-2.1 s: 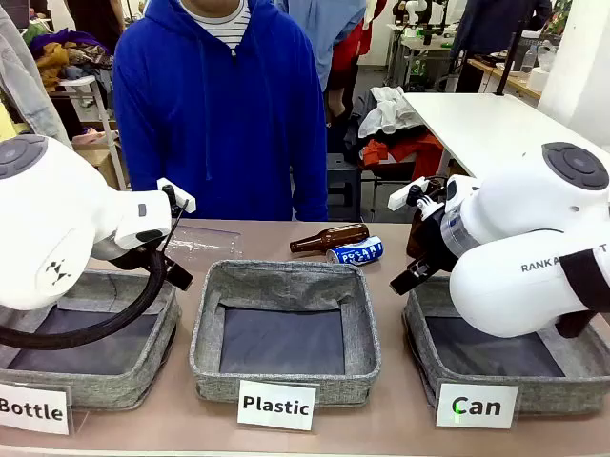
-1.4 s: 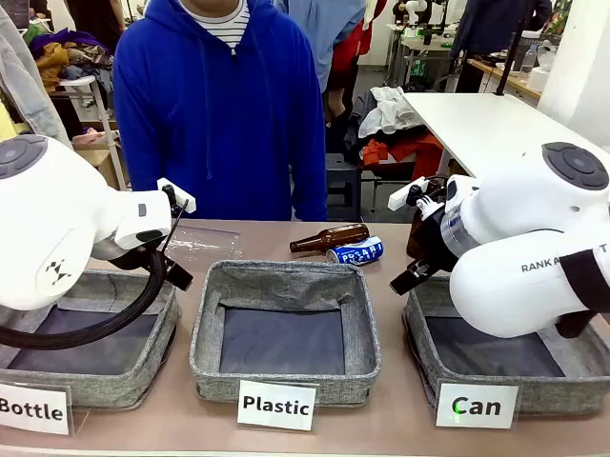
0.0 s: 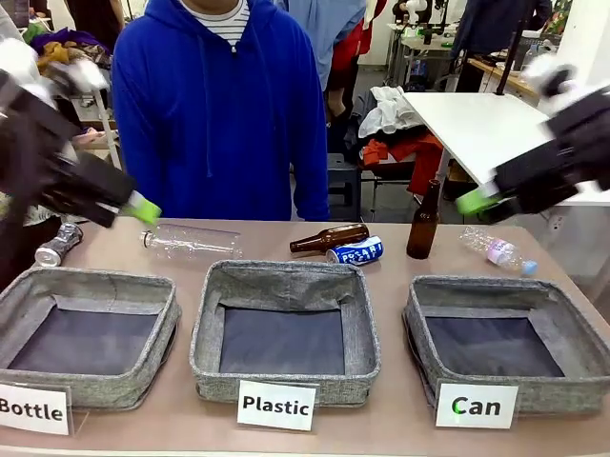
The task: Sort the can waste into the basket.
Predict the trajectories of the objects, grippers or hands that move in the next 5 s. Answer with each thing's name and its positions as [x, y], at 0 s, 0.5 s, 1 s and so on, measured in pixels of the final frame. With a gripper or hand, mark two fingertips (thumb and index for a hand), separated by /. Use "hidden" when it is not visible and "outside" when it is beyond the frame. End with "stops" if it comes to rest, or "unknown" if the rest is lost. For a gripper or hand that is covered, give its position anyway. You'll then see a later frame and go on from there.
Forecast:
small plastic bottle with pink label: [498, 250] [498, 250] [498, 250] [498, 250] [498, 250] [500, 240] [477, 161] [421, 167] [356, 254] [333, 312] [315, 334]
hand on the right: outside [309, 220]/[322, 225] [345, 159]/[357, 169] [397, 199]/[417, 200] [450, 239]/[477, 231] [473, 244]/[501, 233] [453, 176]/[474, 153] [402, 180]/[423, 161] [339, 250]/[369, 251] [314, 295]/[351, 304] [315, 284]/[353, 288]
robot's left gripper: [160, 225]/[122, 226] outside outside outside outside [37, 166]/outside [61, 217]/[21, 217] [62, 220]/[22, 219] [70, 246]/[30, 241] [81, 256]/[43, 251] [75, 248]/[66, 247]
robot's right gripper: [475, 224]/[451, 212] outside outside outside stops

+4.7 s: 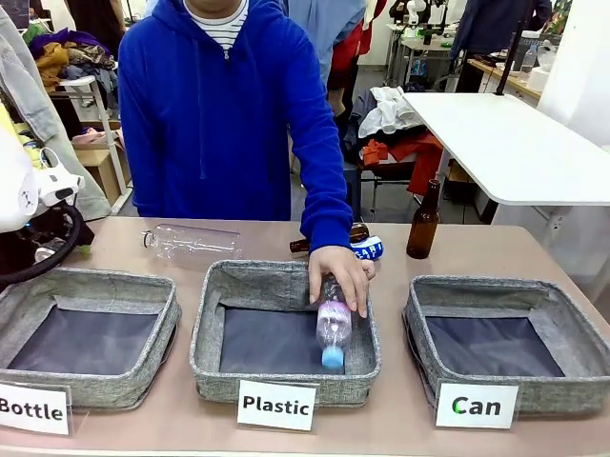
small plastic bottle with pink label: [334, 322] [302, 342] [280, 342] [259, 343] stops
dented black and silver can: [59, 245] [59, 245] [68, 216] [76, 187] [58, 201] [33, 226] [53, 248] [259, 262] [464, 276] [523, 286] [523, 323]
hand on the right: [313, 301]/[354, 308] [316, 273]/[353, 275] [305, 249]/[328, 253] [293, 225]/[304, 230] outside outside outside outside [298, 206]/[310, 203] [336, 180]/[350, 180] outside
robot's left gripper: [80, 252]/[57, 249] [76, 248]/[63, 246] [77, 245]/[64, 243] [102, 189]/[92, 186] [7, 258]/[16, 248] outside [27, 263]/[39, 251] [332, 244]/[333, 226] [504, 274]/[501, 256] [534, 308]/[531, 292] [537, 315]/[529, 272]

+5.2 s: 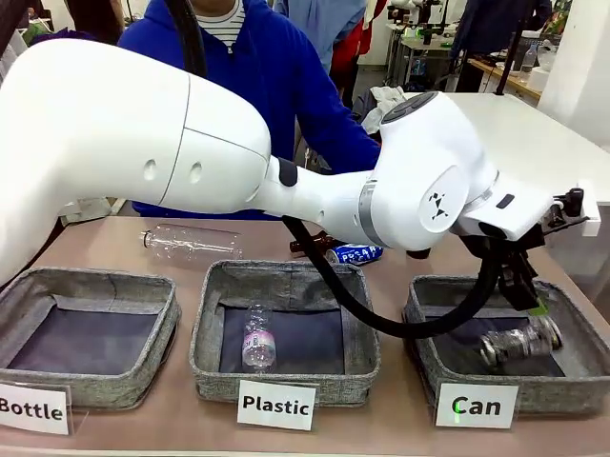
dented black and silver can: [520, 341] [532, 363] stops
brown glass bottle: [423, 221] [423, 221] [419, 199] [370, 175] [322, 156] [276, 157] [230, 158] [142, 175] [36, 280] [29, 324] [33, 329]
hand on the left: outside outside outside outside [193, 160]/[188, 168] [202, 160]/[197, 170] [212, 161]/[206, 172] [165, 179]/[147, 194] [68, 285]/[24, 286] [51, 324]/[2, 326] [54, 289]/[19, 281]
hand on the right: outside outside [408, 169]/[419, 183] [359, 145]/[366, 160] [314, 126]/[318, 142] [284, 129]/[290, 148] [254, 132]/[263, 154] [251, 160]/[255, 178] [283, 210]/[290, 217] outside outside
robot's left gripper: [540, 314]/[532, 273] [523, 306]/[514, 265] [446, 249]/[426, 220] [147, 227]/[156, 214] outside outside outside outside outside outside outside
robot's right gripper: outside outside outside outside [560, 262]/[571, 202] stops

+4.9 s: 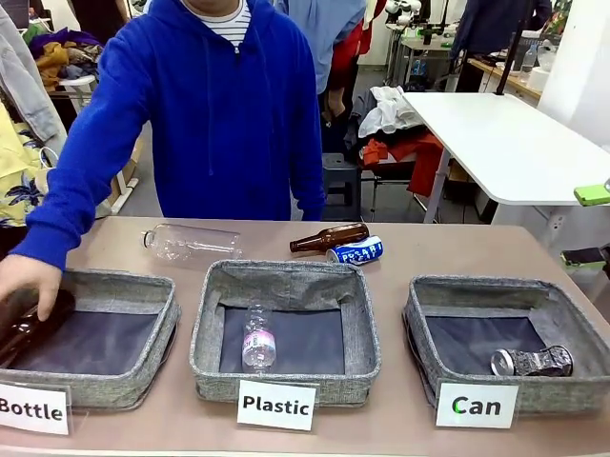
hand on the left: [43, 318]/[1, 305] [100, 173]/[91, 185] [158, 205]/[150, 215] outside outside outside [182, 198]/[178, 209] [192, 163]/[185, 179] [212, 213]/[205, 231] [210, 229]/[211, 247] [211, 220]/[210, 234]
robot's left gripper: outside outside outside outside [36, 220]/[52, 250] stops
robot's right gripper: [561, 259]/[572, 199] [561, 259]/[572, 199] [562, 259]/[572, 199] [561, 259]/[572, 199] [561, 259]/[572, 199] [560, 260]/[570, 200] [478, 256]/[456, 221] [469, 256]/[443, 231] [444, 243]/[420, 233] [404, 228]/[410, 244] [393, 210]/[398, 235]

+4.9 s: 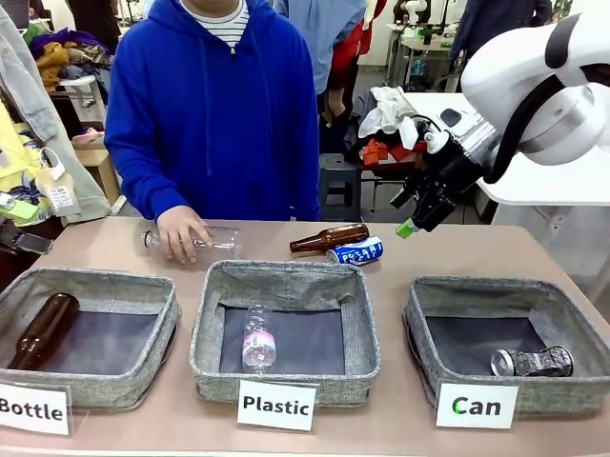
small plastic bottle with pink label: [258, 343] [258, 343] [258, 343] [254, 343] [246, 342] [234, 341] stops
large clear plastic bottle: [193, 242] [200, 201] [243, 214] [272, 279] [287, 328] [286, 334] stops
hand on the left: [211, 228]/[211, 245] [213, 188]/[206, 193] [261, 202]/[247, 230] [296, 242]/[289, 276] [307, 250]/[303, 280] [276, 192]/[271, 208] [221, 188]/[219, 201] [178, 203]/[176, 217] outside outside outside
robot's right gripper: [394, 207]/[398, 233] [390, 214]/[400, 240] [357, 203]/[372, 233] [490, 163]/[501, 194] [535, 195]/[536, 222] [501, 189]/[504, 217] [420, 197]/[433, 230] [374, 229]/[397, 259] [354, 240]/[375, 269] [348, 245]/[366, 275] [348, 264]/[353, 273]

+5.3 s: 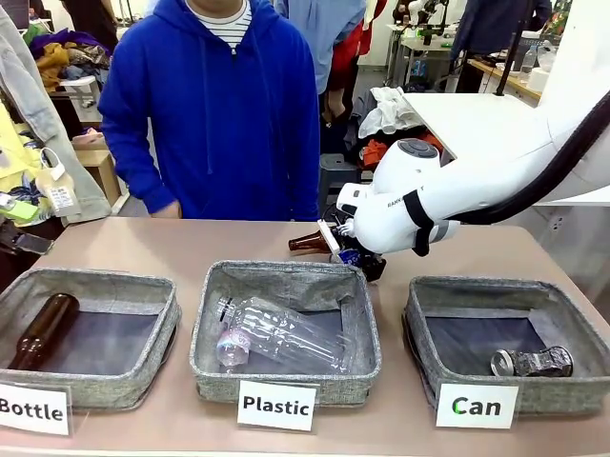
blue Pocari Sweat can: [356, 255] [385, 232] [459, 195] [556, 211] [576, 241] [565, 249] [502, 301] [493, 321] [498, 334] [501, 344] [501, 344]
brown glass bottle: [330, 239] [330, 239] [332, 240] [332, 240] [332, 240] [332, 240] [318, 211] [247, 242] [162, 287] [89, 328] [72, 343]
hand on the left: [180, 213]/[175, 224] [192, 173]/[193, 185] [222, 158]/[221, 171] [308, 203]/[305, 217] [354, 233]/[346, 248] [349, 235]/[352, 247] [336, 205]/[341, 216] [267, 236]/[256, 249] [184, 282]/[154, 299] [113, 323]/[65, 340] [91, 338]/[41, 345]
robot's left gripper: [34, 217]/[50, 247] [34, 217]/[50, 246] [34, 217]/[50, 246] [34, 217]/[50, 246] [34, 217]/[50, 246] [34, 217]/[50, 246] [34, 217]/[50, 246] [34, 217]/[50, 246] [4, 189]/[25, 221] outside outside
robot's right gripper: [345, 258]/[353, 273] [367, 254]/[370, 259] [440, 209]/[440, 210] [540, 239]/[541, 239] [553, 262]/[567, 275] [542, 251]/[575, 279] [541, 248]/[568, 275] [512, 228]/[526, 241] [490, 175]/[509, 166] [489, 177]/[506, 171] [490, 178]/[508, 172]

